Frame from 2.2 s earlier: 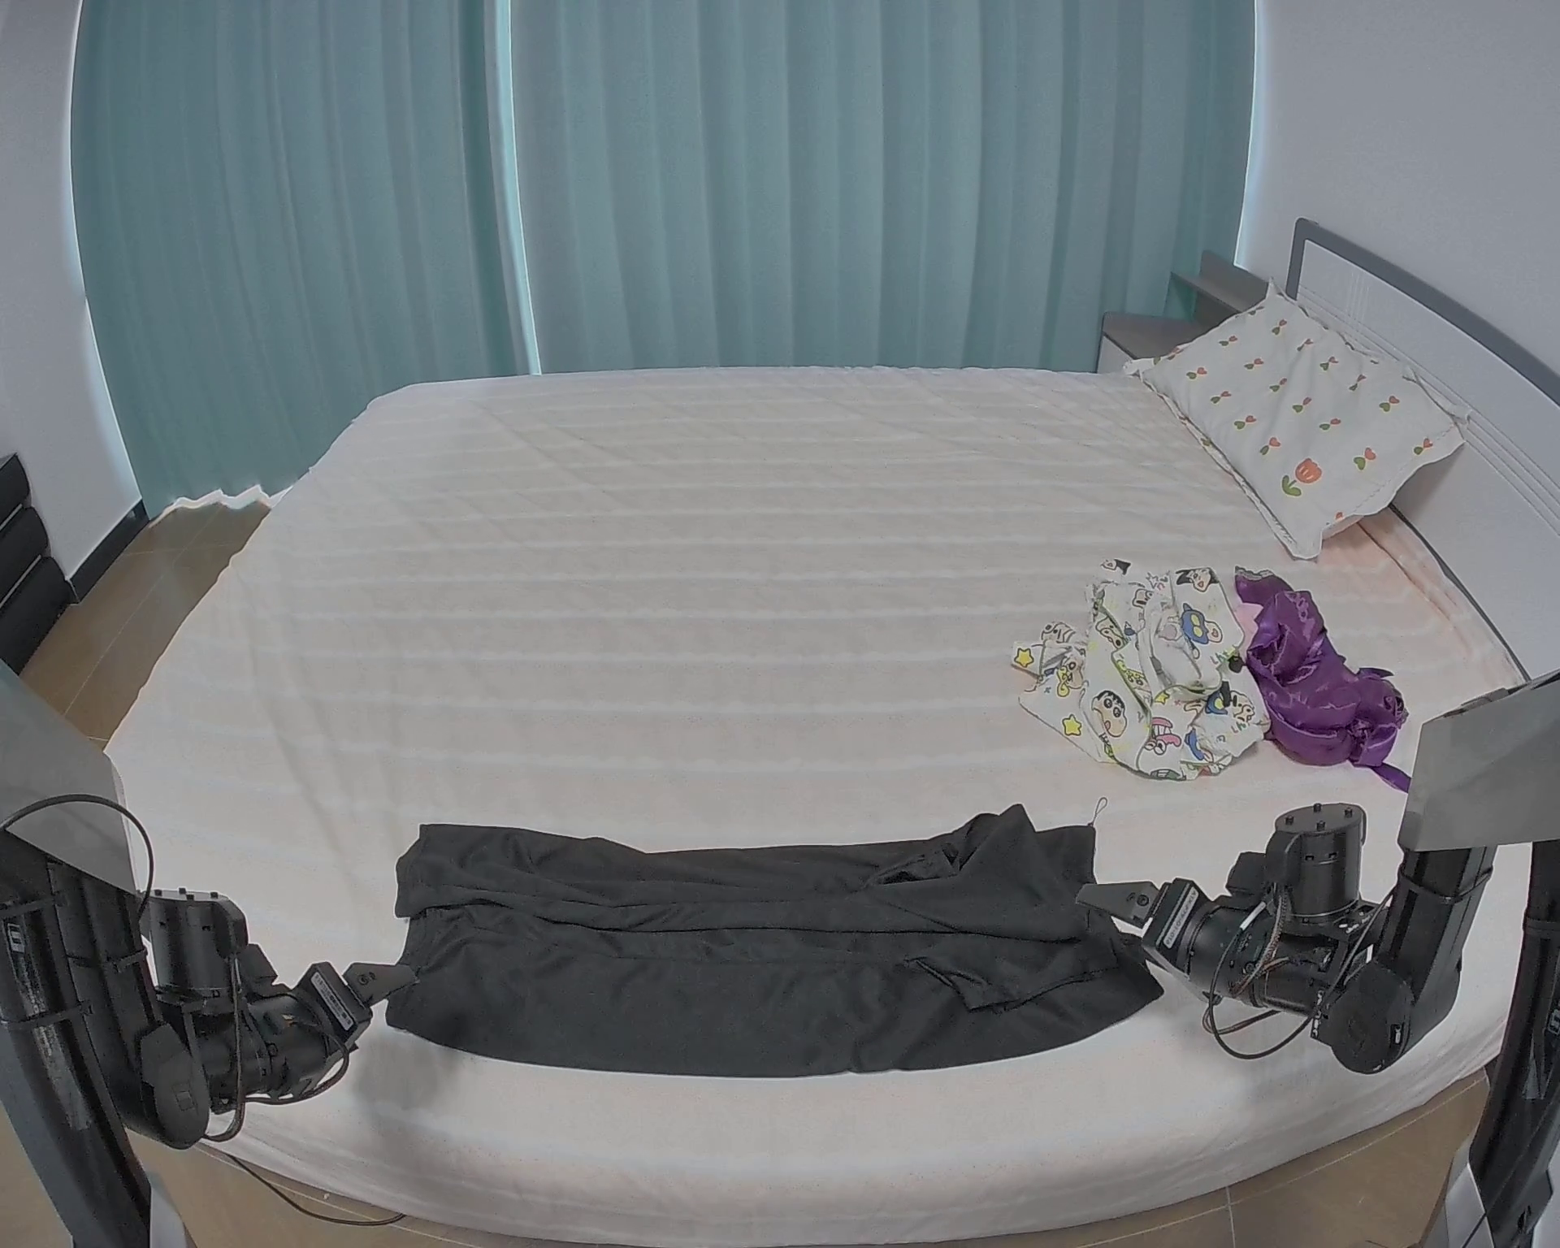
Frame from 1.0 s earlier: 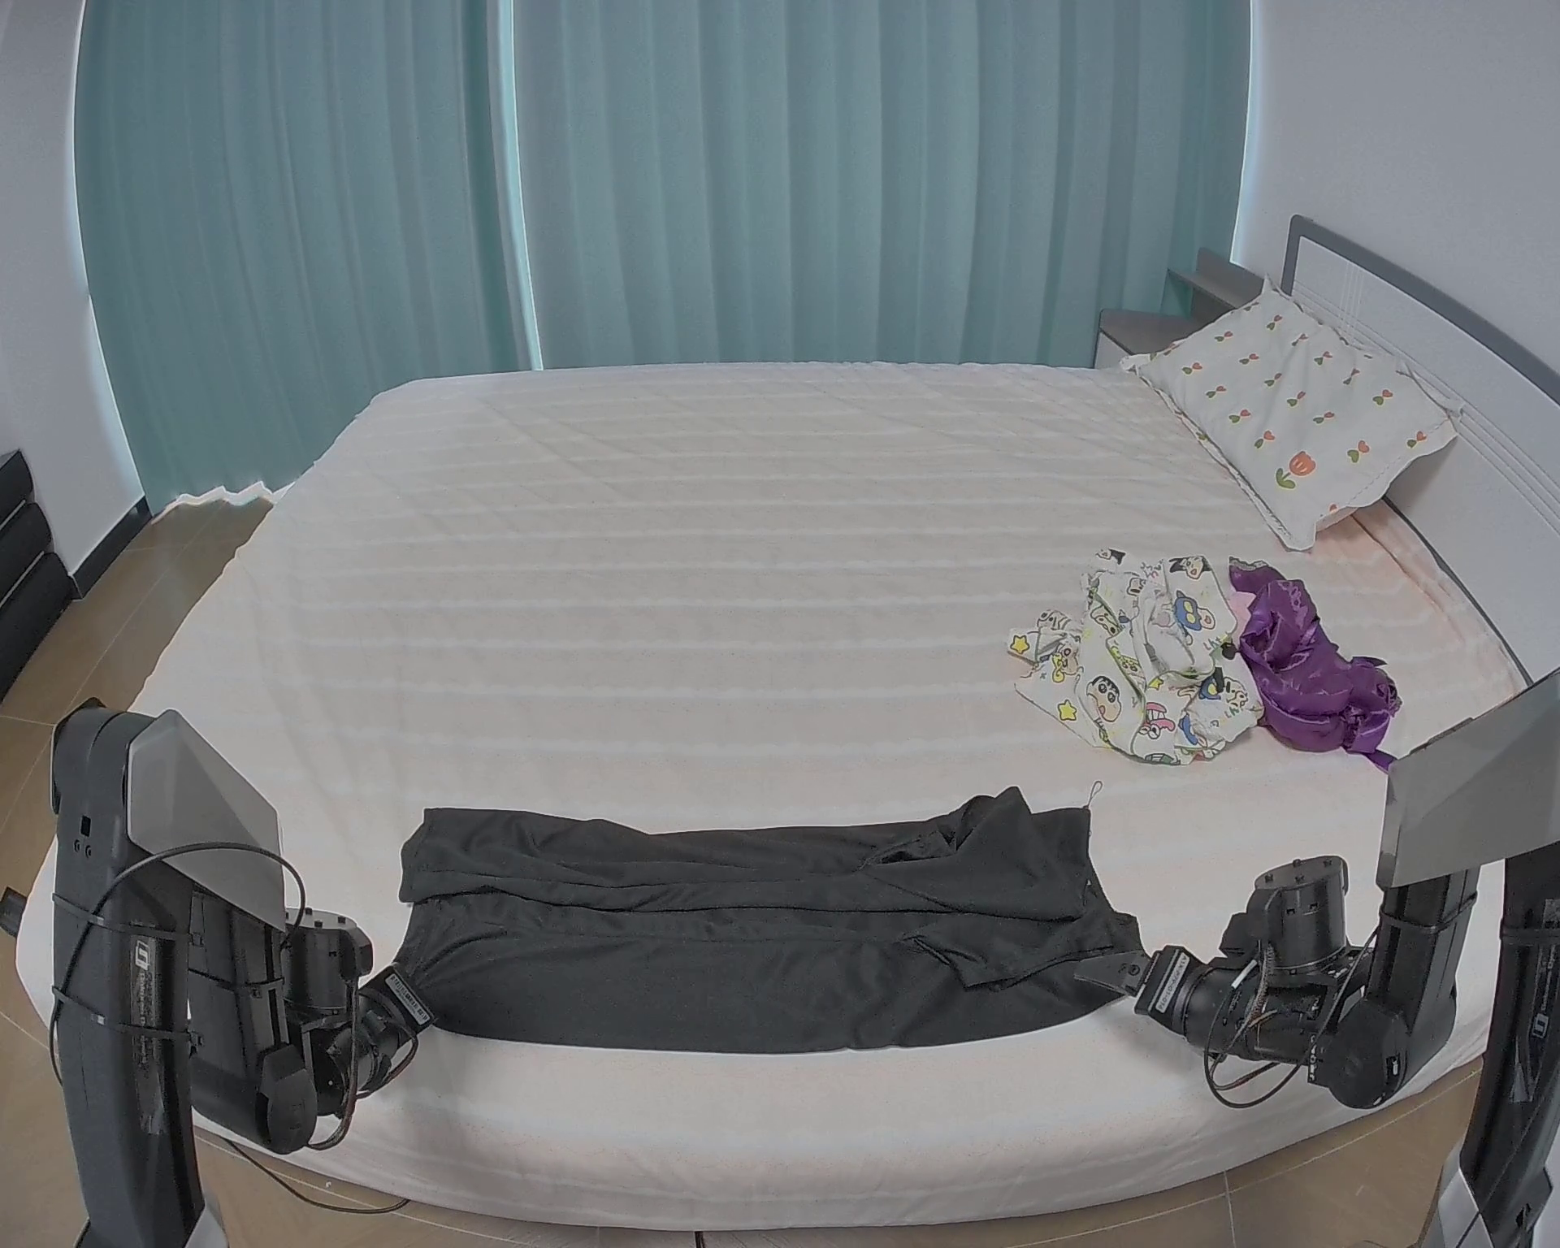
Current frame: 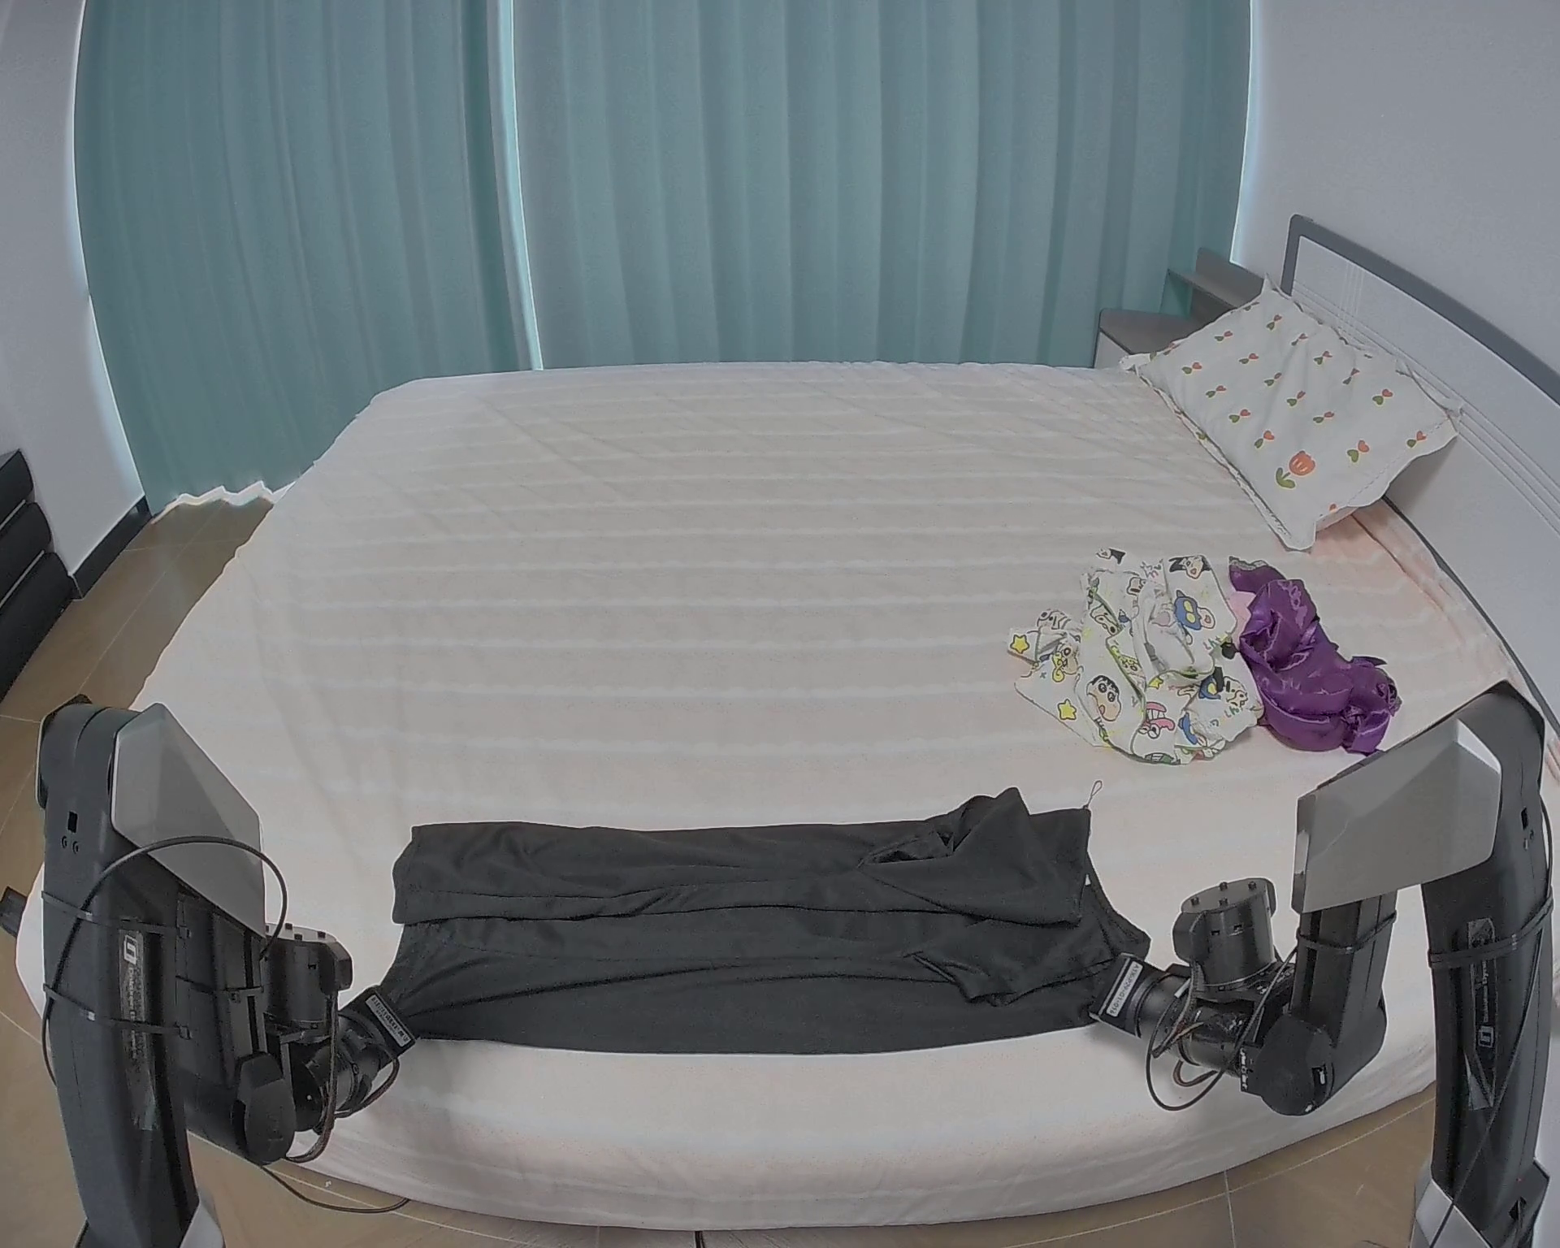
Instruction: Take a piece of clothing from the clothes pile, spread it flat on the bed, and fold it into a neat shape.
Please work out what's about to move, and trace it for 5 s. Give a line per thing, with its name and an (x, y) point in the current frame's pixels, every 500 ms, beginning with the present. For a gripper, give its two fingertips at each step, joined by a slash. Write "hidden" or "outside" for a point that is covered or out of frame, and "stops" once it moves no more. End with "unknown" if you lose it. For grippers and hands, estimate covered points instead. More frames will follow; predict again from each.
robot's left gripper: (379, 1028)/(383, 1025) (369, 1050)/(374, 1047) (331, 1079)/(413, 1037) (302, 995)/(375, 940) (375, 957)/(445, 917) (403, 976)/(477, 950) (406, 978)/(475, 959) (420, 950)/(424, 947) (414, 950)/(418, 948) (415, 951)/(419, 949) (408, 961)/(412, 959)
robot's right gripper: (1102, 986)/(1106, 988) (1119, 1003)/(1124, 1005) (1085, 973)/(1160, 1008) (1102, 902)/(1171, 950) (1099, 895)/(1165, 946) (1096, 898)/(1162, 949) (1090, 906)/(1158, 954) (1067, 917)/(1140, 947) (1044, 933)/(1116, 949) (1069, 924)/(1073, 925) (1093, 886)/(1097, 888)

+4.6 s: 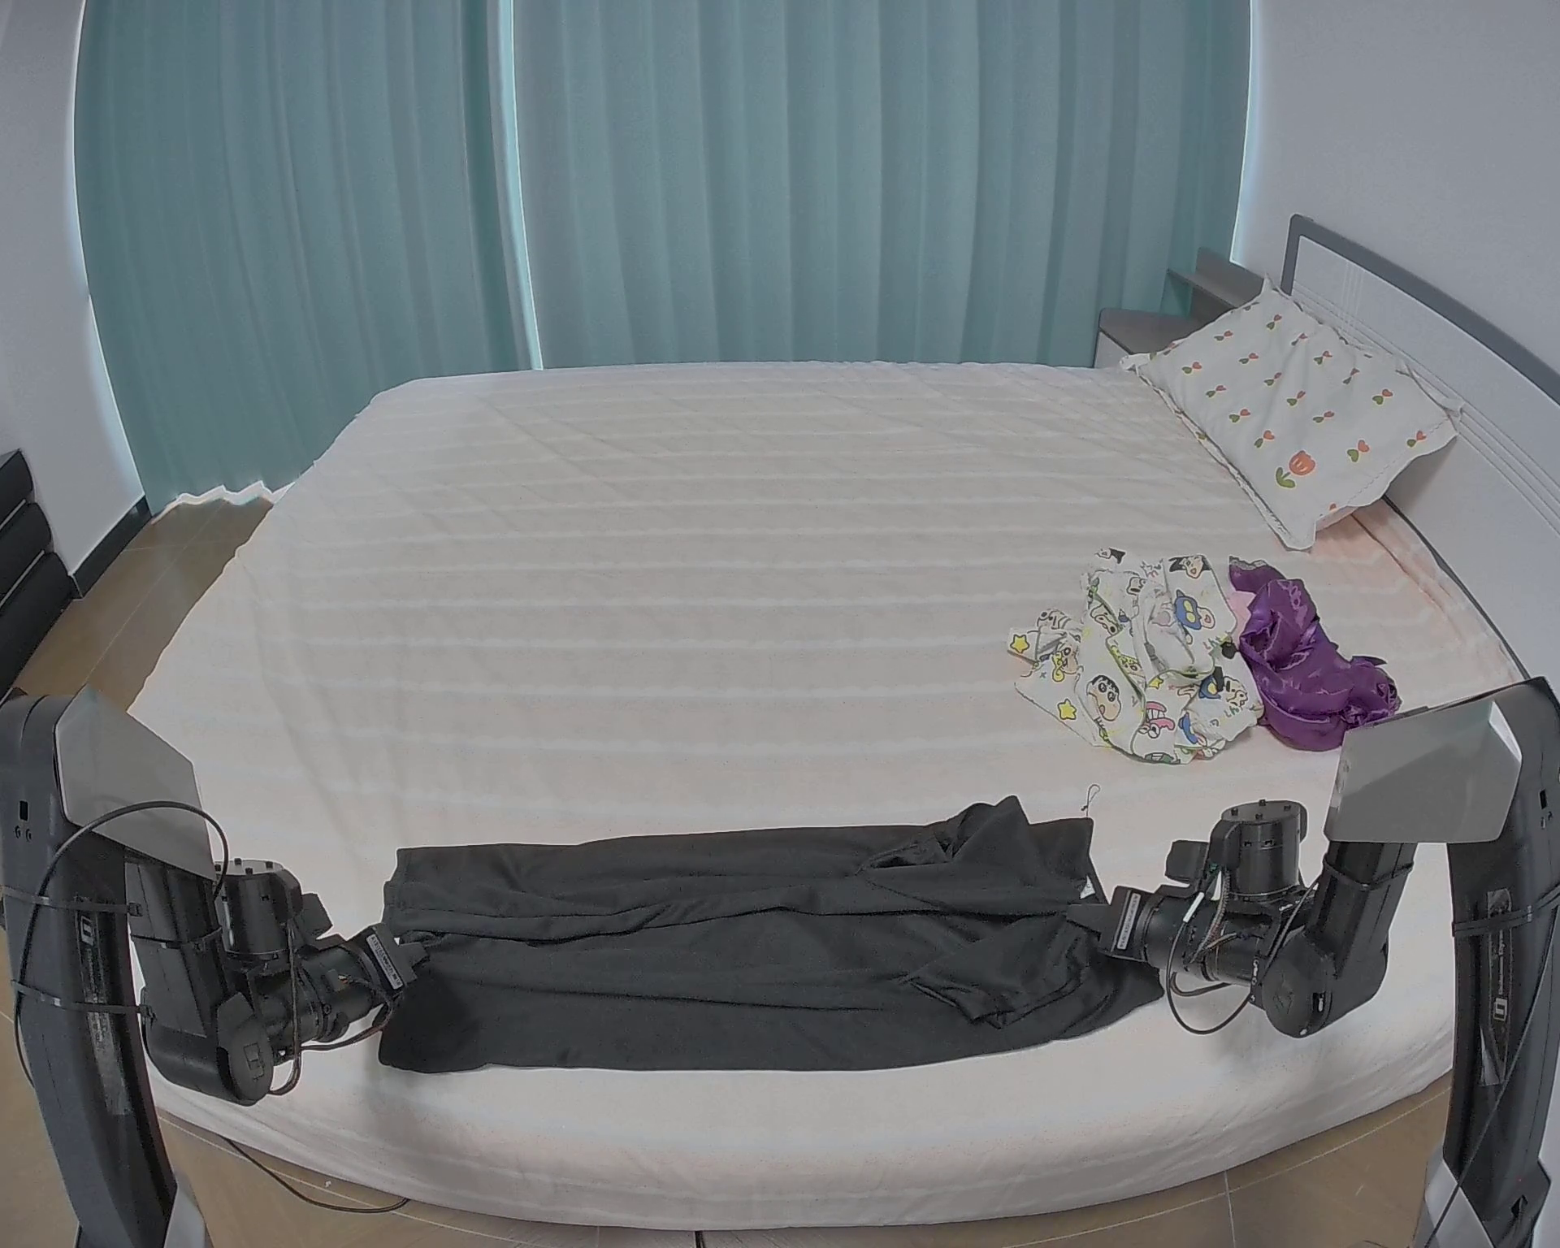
robot's left gripper: (415, 952)/(419, 949) (407, 963)/(411, 960) (399, 972)/(424, 958) (375, 991)/(433, 946) (362, 961)/(403, 899) stops
robot's right gripper: (1074, 909)/(1078, 910) (1092, 888)/(1096, 889) (1061, 878)/(1101, 891) (1092, 842)/(1151, 889) (1036, 892)/(1100, 951) (1020, 901)/(1087, 947) (1066, 924)/(1070, 927) (1078, 913)/(1082, 916) (1092, 935)/(1096, 938) (1063, 961)/(1142, 1001) (1031, 917)/(1110, 959)

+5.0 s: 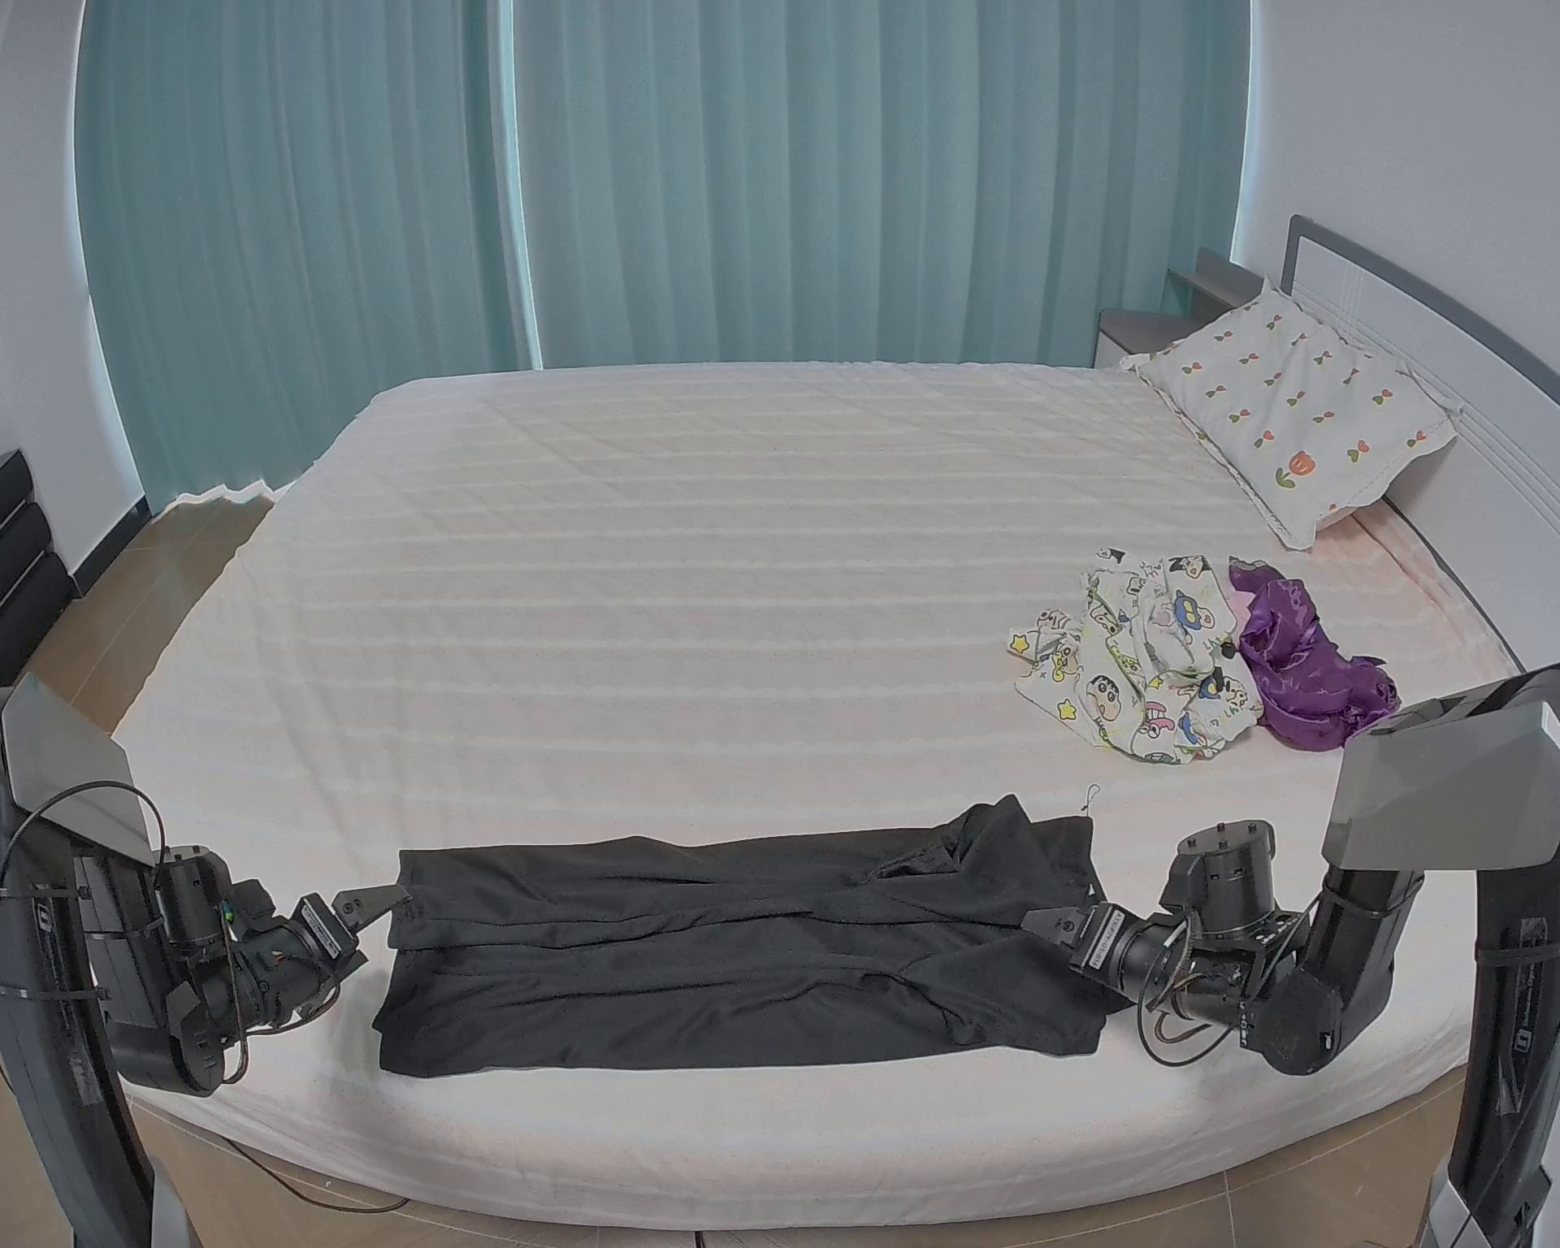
robot's left gripper: (361, 954)/(402, 893) (362, 954)/(403, 893) (362, 954)/(404, 894) (363, 952)/(404, 892) (382, 952)/(429, 895) (381, 922)/(440, 866) (382, 909)/(449, 863) (409, 889)/(413, 886) (391, 841)/(394, 837) (384, 838)/(387, 834) (374, 826)/(377, 821)
robot's right gripper: (1031, 917)/(1110, 959) (1041, 915)/(1096, 940) (1079, 898)/(1083, 901) (1072, 881)/(1078, 886) (1060, 871)/(1128, 915) (1093, 848)/(1158, 895) (1093, 842)/(1158, 890) (1074, 829)/(1139, 877) (1018, 822)/(1089, 864) (1002, 854)/(1057, 874) (1050, 823)/(1054, 825)

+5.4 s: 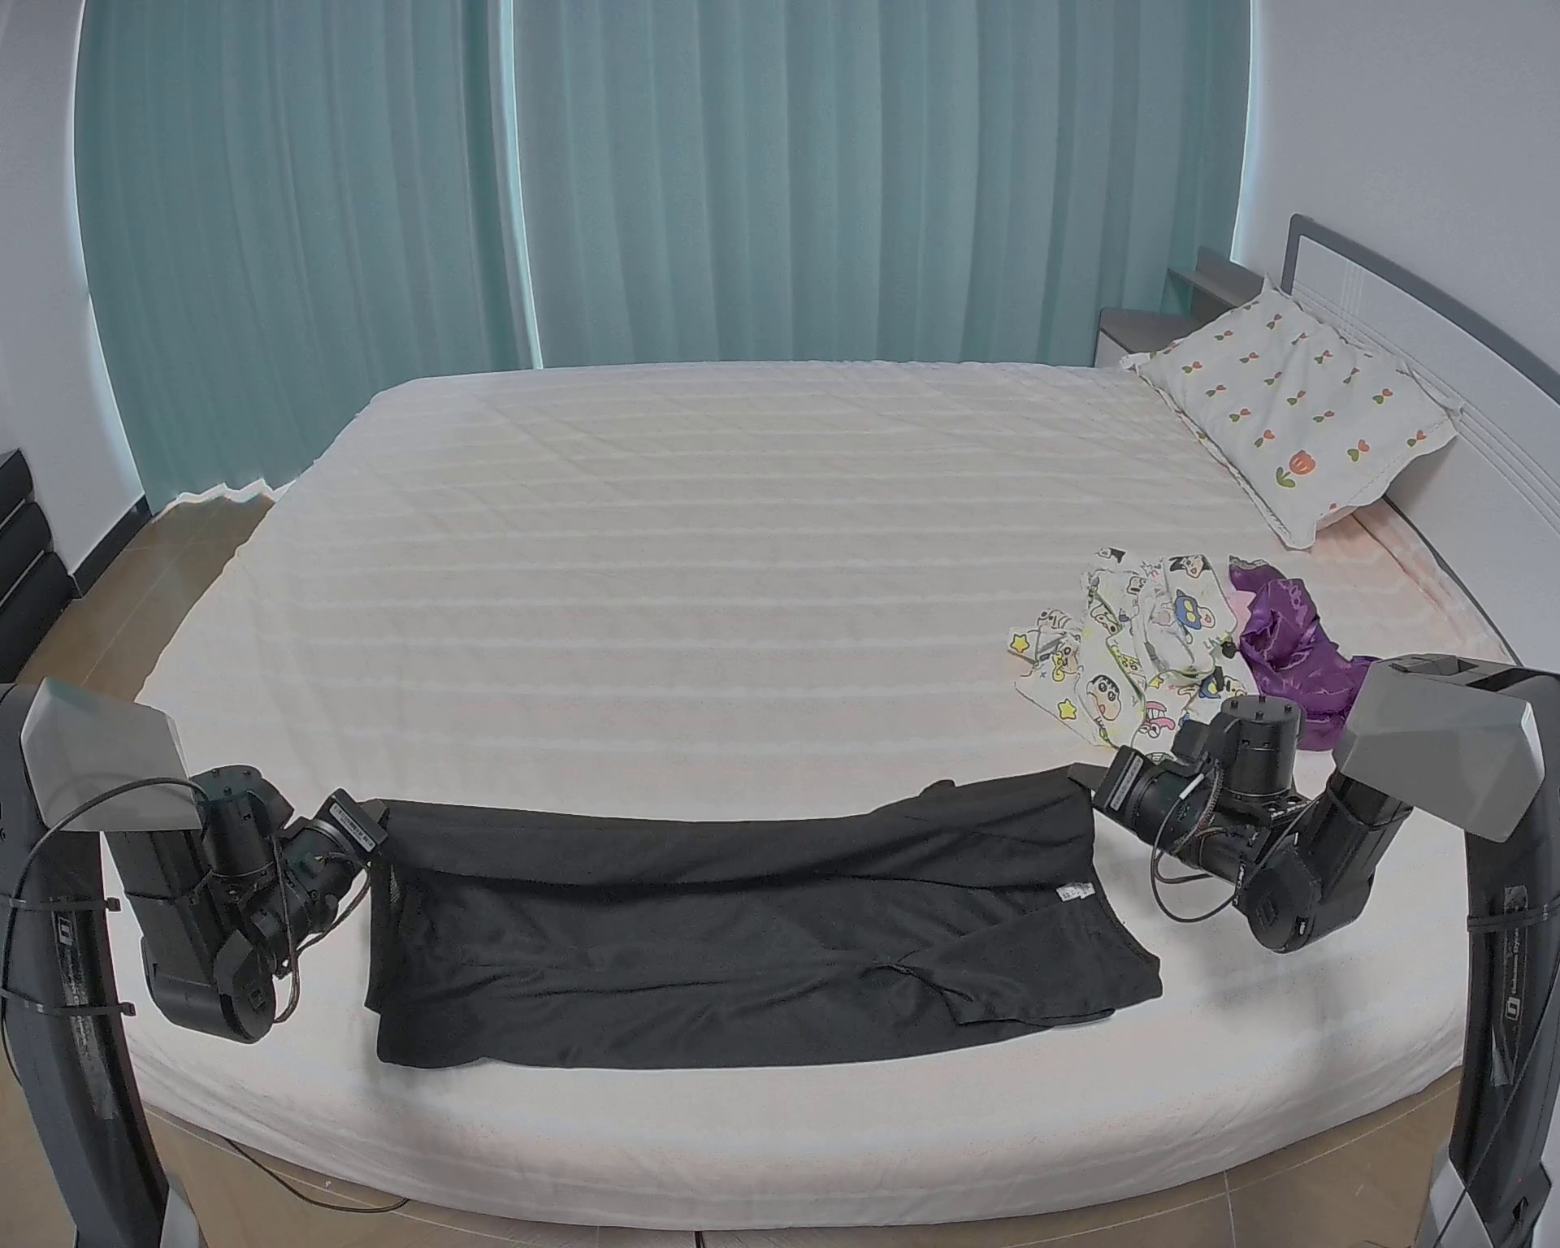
robot's left gripper: (374, 811)/(377, 806) (375, 782)/(378, 778) (381, 852)/(385, 849) (389, 946)/(394, 944) (345, 1010)/(420, 974) (358, 951)/(398, 874) (398, 950)/(437, 873) stops
robot's right gripper: (1075, 769)/(1078, 771) (1081, 715)/(1084, 718) (1086, 796)/(1089, 798) (1087, 891)/(1090, 893) (1070, 878)/(1138, 900) (1030, 826)/(1098, 857) (1026, 844)/(1031, 846) (1047, 818)/(1054, 821) (992, 788)/(1065, 815) (913, 773)/(998, 796) (914, 783)/(998, 806)

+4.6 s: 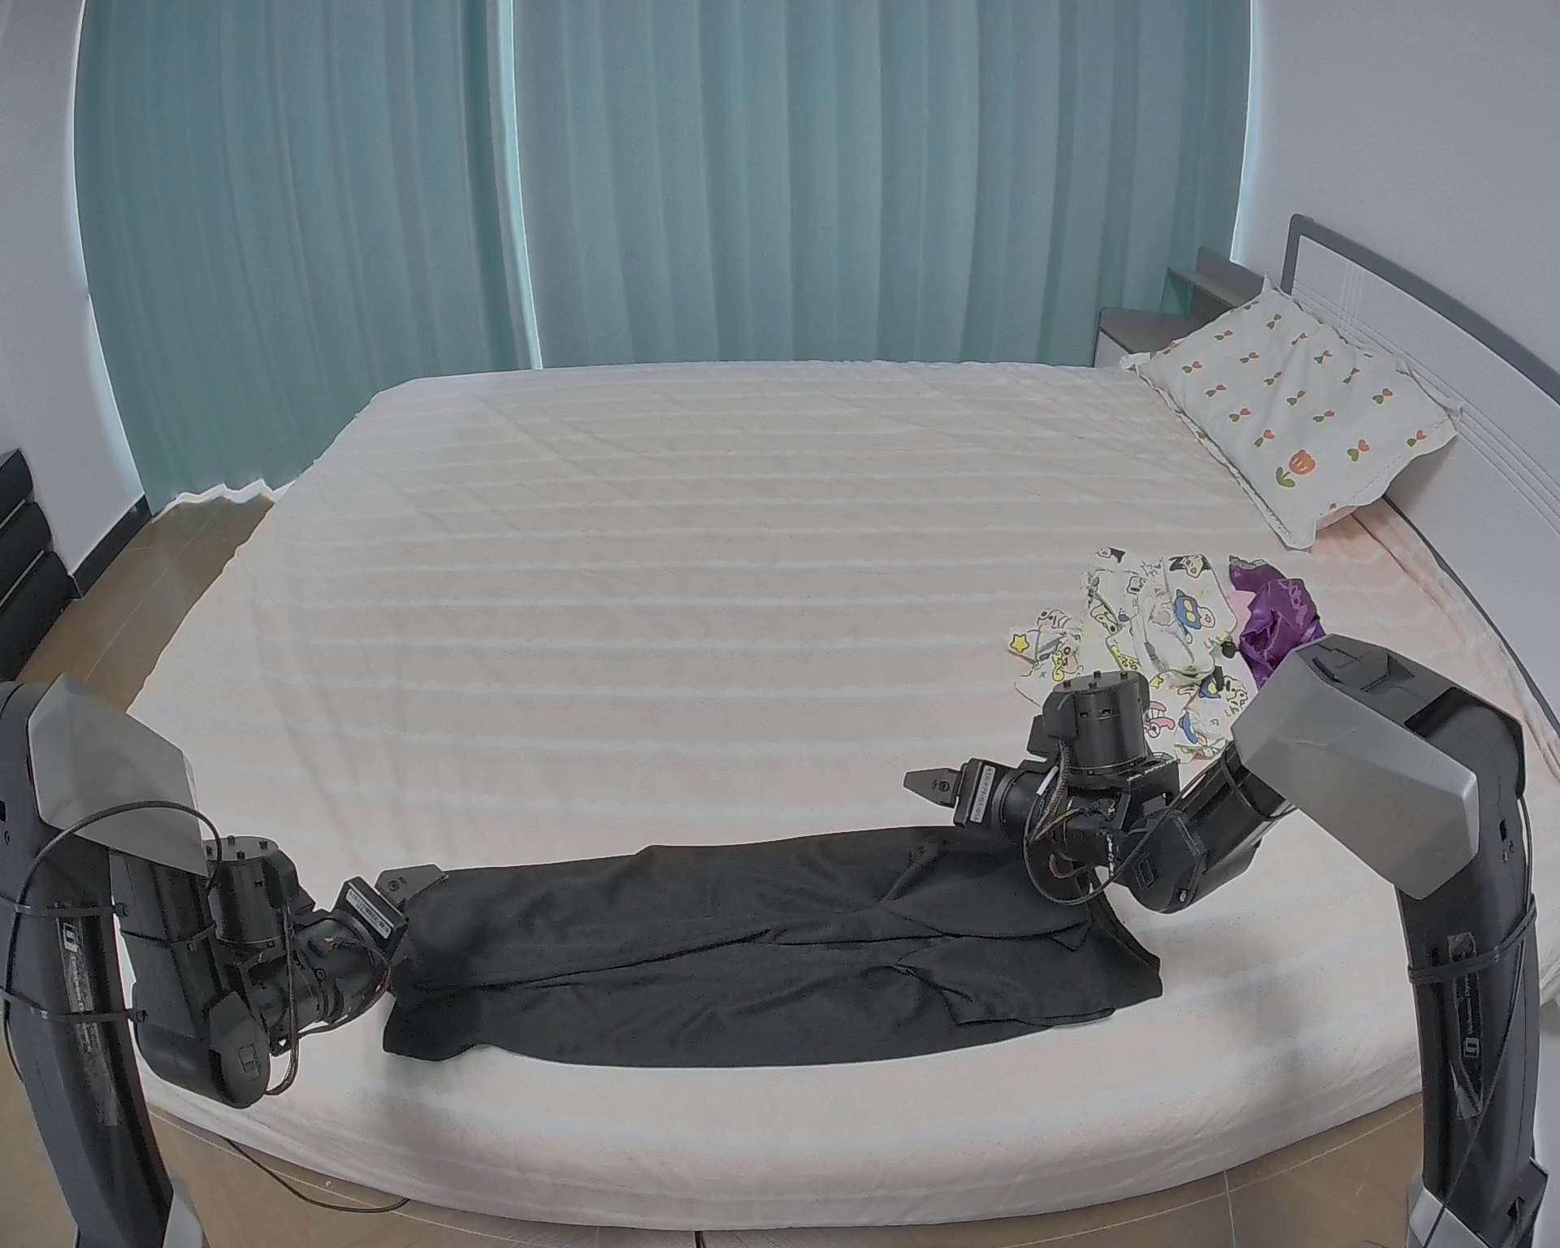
robot's right gripper: (913, 777)/(998, 800) (914, 783)/(999, 807) (917, 781)/(1001, 805) (929, 795)/(1015, 814) (909, 846)/(999, 847) (939, 864)/(947, 864) (927, 820)/(932, 820) (892, 806)/(983, 807) (993, 814)/(1074, 834) (1046, 847)/(1050, 848) (1033, 829)/(1090, 847)

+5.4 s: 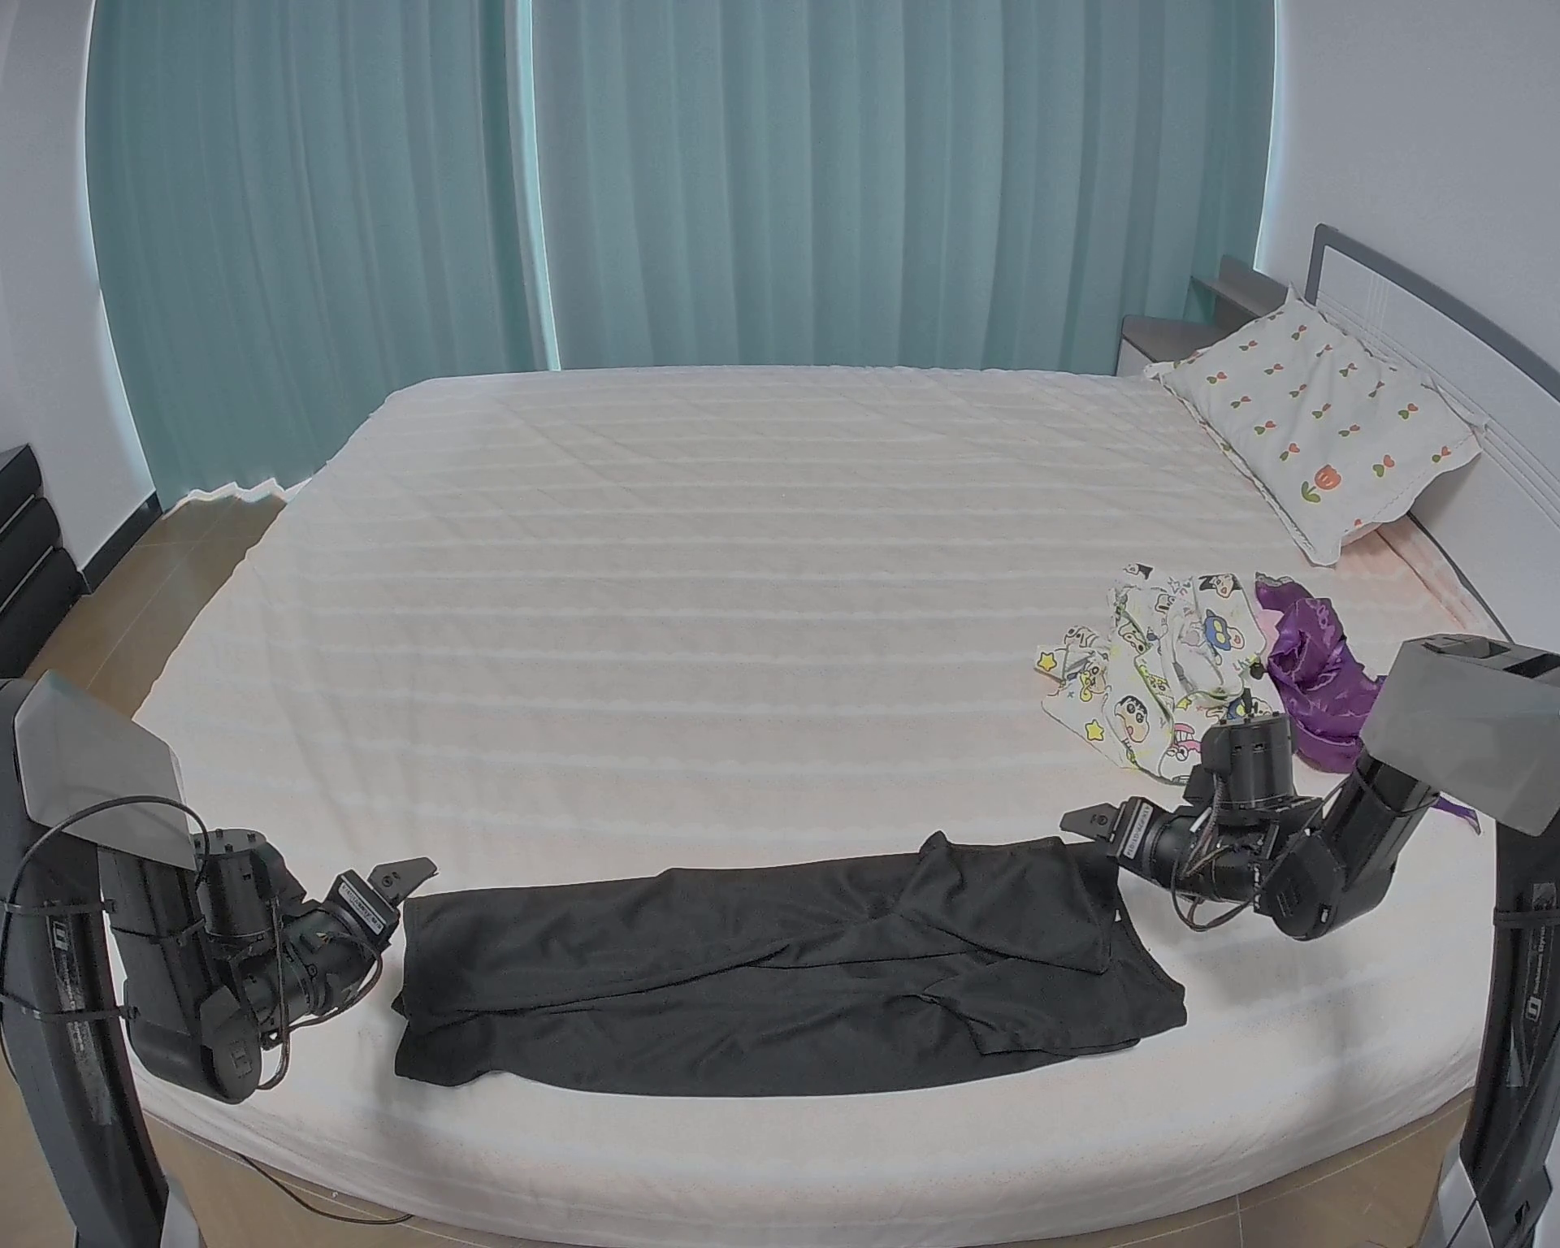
robot's left gripper: (383, 939)/(429, 867) (370, 942)/(428, 879) (383, 918)/(451, 873) (421, 891)/(425, 889) (406, 863)/(409, 860) (364, 894)/(432, 850) (355, 1017)/(433, 990) (369, 1065)/(459, 1072) (406, 1093)/(456, 1100) (404, 1073)/(410, 1072) (376, 1056)/(457, 1038)
robot's right gripper: (1066, 819)/(1140, 860) (1127, 841)/(1189, 898) (1135, 870)/(1190, 932) (1136, 869)/(1190, 931) (1136, 873)/(1190, 935) (1137, 874)/(1191, 936) stops

